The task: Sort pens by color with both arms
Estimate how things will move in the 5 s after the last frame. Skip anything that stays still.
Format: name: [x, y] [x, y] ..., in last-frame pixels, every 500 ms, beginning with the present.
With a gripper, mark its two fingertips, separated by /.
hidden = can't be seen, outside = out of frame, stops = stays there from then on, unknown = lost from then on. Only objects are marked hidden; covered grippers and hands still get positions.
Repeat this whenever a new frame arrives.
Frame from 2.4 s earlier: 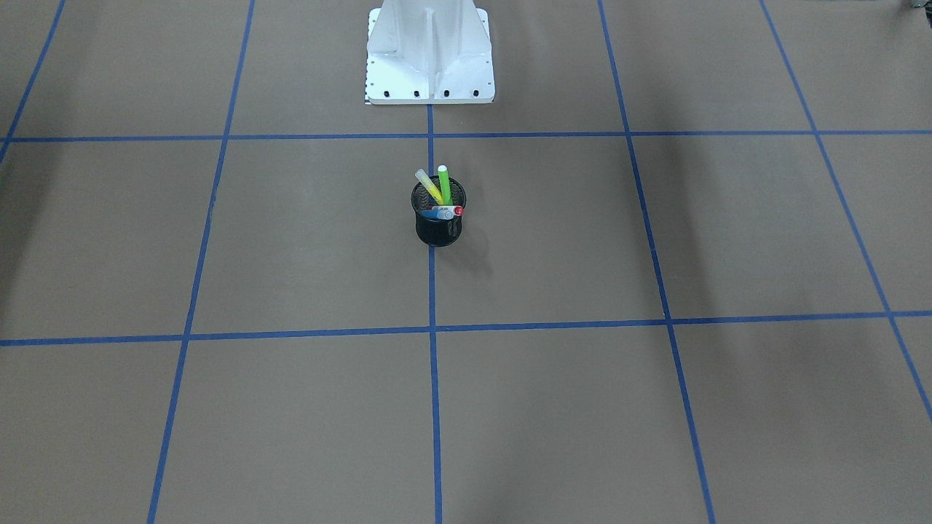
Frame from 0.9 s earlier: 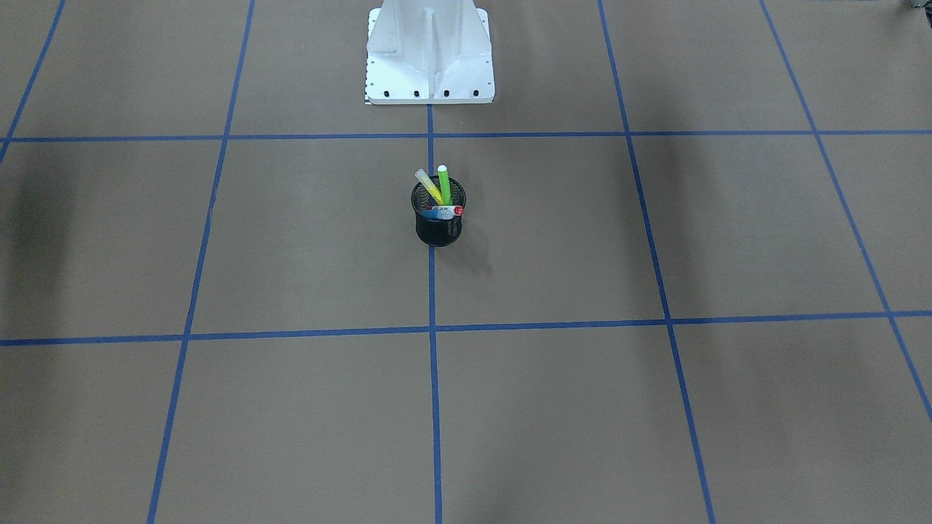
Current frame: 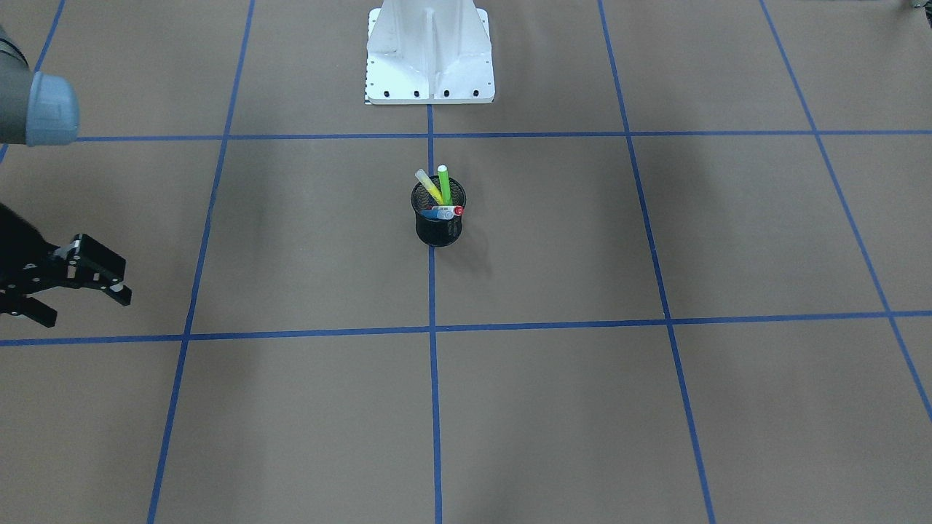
robot's left gripper: outside outside/[913, 197] outside/[906, 195] outside/[900, 191] outside/[883, 190] [931, 203]/[879, 189] stops
robot's right gripper: [120, 304]/[49, 323] [239, 278]/[171, 302] [311, 277]/[241, 288] [358, 285]/[290, 281] [406, 270]/[341, 274] [427, 251]/[366, 263] [444, 243]/[388, 263] [449, 237]/[396, 257] [447, 221]/[396, 240] [448, 212]/[399, 231] [446, 212]/[398, 232]

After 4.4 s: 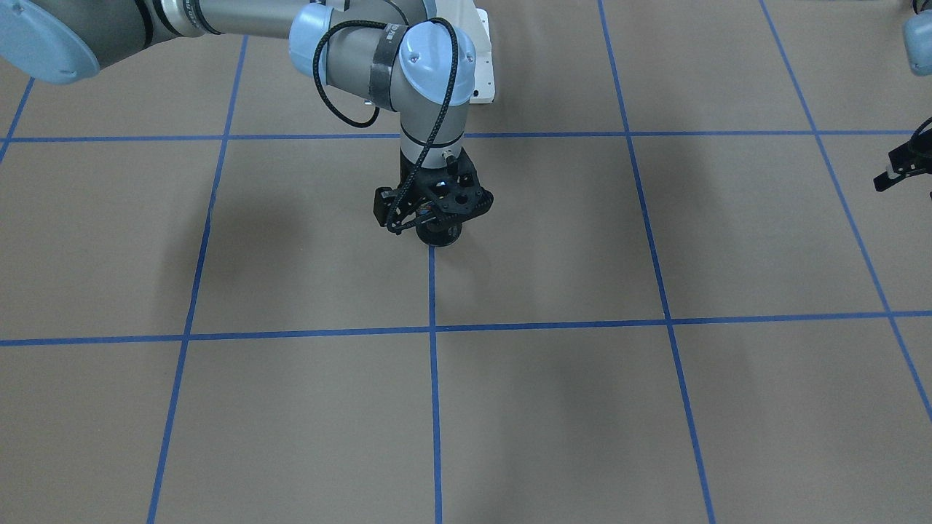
robot's right gripper: [448, 213]/[398, 232] [446, 212]/[398, 232] [446, 213]/[398, 233] [441, 215]/[393, 237] [423, 222]/[375, 245] [413, 220]/[365, 243] [424, 212]/[374, 234] [445, 204]/[388, 213] [452, 200]/[397, 190] [453, 204]/[401, 187] [460, 197]/[413, 178]

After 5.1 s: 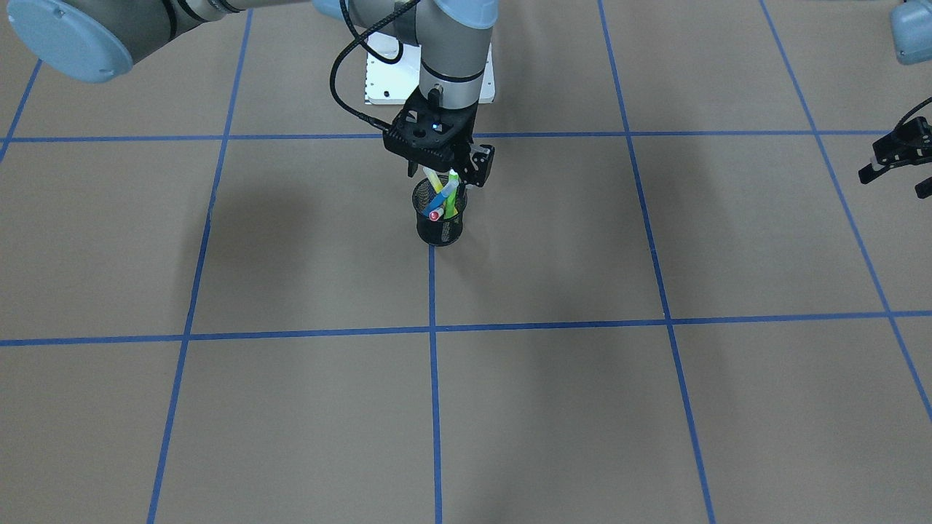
robot's right gripper: [462, 194]/[417, 175] [467, 188]/[427, 170] [465, 188]/[433, 173] [468, 192]/[439, 180] stops

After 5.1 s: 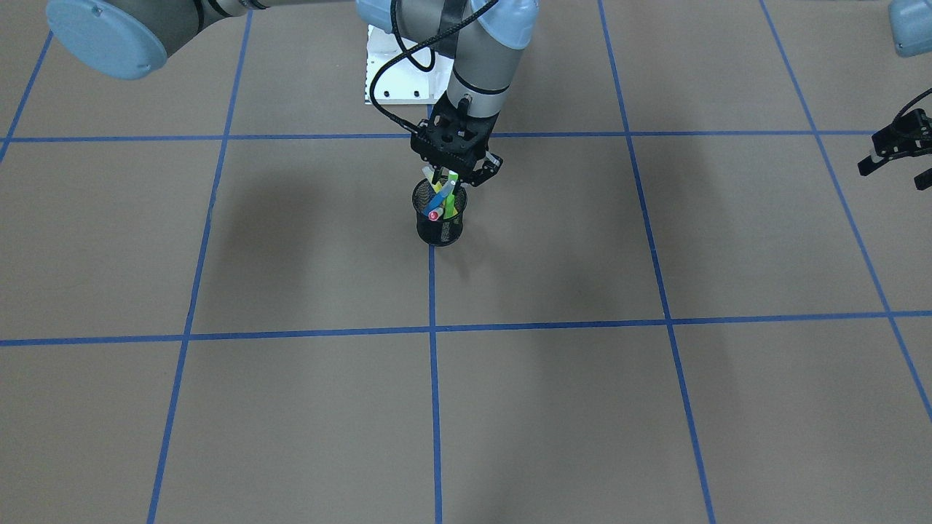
blue pen: [438, 199] [438, 198] [437, 197] [435, 188] [433, 177] [430, 173] [427, 205] [424, 236] [406, 305] [392, 340] [384, 350]
white marker with red cap: [435, 217] [435, 217] [435, 217] [440, 214] [446, 209] stops
robot's right gripper: [455, 193]/[436, 184] [453, 194]/[434, 185] [450, 194]/[436, 187] [448, 192]/[439, 188] [452, 183]/[443, 178] [442, 148]/[432, 144] [438, 146]/[427, 142] [431, 203]/[418, 201] [418, 282]/[406, 281] [394, 338]/[382, 338] [389, 335]/[377, 335]

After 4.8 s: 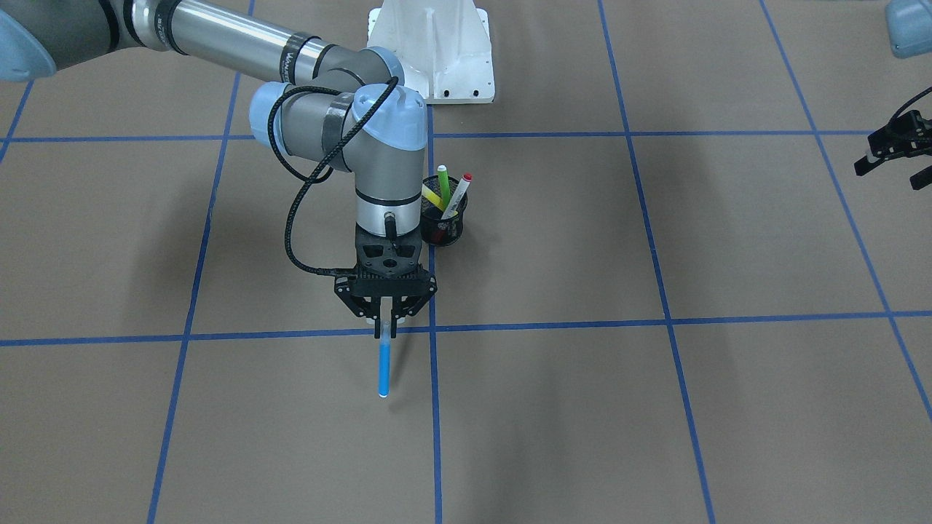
blue pen: [384, 355] [383, 342] [384, 330] [387, 324] stops
robot's left gripper: [909, 185]/[857, 172] [909, 186]/[857, 172] [909, 186]/[857, 172] [906, 190]/[854, 177] [842, 204]/[790, 196] [699, 197]/[647, 198] [583, 178]/[531, 183] [526, 176]/[476, 177] [503, 177]/[459, 171] [488, 182]/[447, 173] [491, 193]/[454, 180]
robot's right gripper: [391, 338]/[379, 338] [386, 327]/[375, 328] [392, 310]/[378, 311] [404, 293]/[349, 301] [337, 295]/[275, 312] [297, 296]/[234, 314] [292, 299]/[227, 312] stops

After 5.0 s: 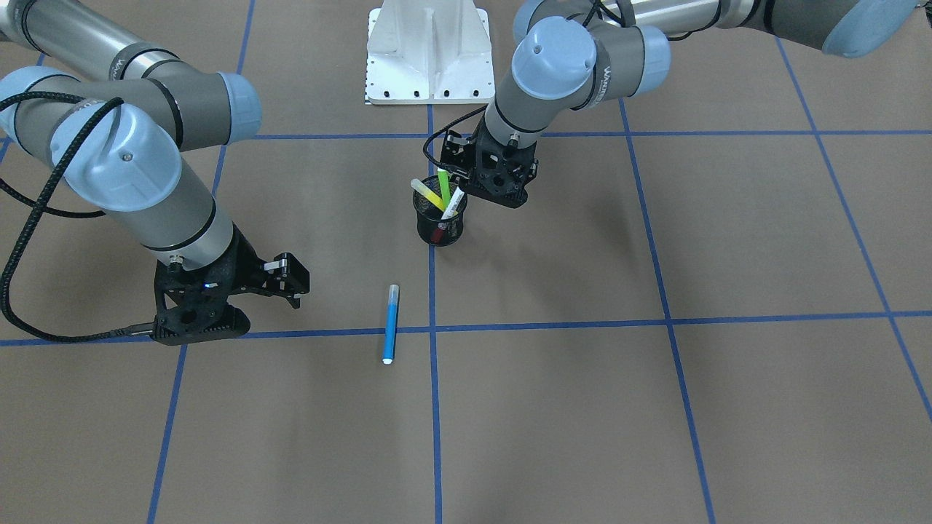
robot's left gripper: [490, 191]/[453, 179] [491, 196]/[455, 182] [483, 191]/[450, 177] [480, 190]/[452, 179] [472, 187]/[455, 180] [468, 186]/[454, 180] [466, 186]/[456, 182] [464, 184]/[454, 180] [464, 165]/[454, 161] [467, 157]/[457, 152] [468, 178]/[457, 175]

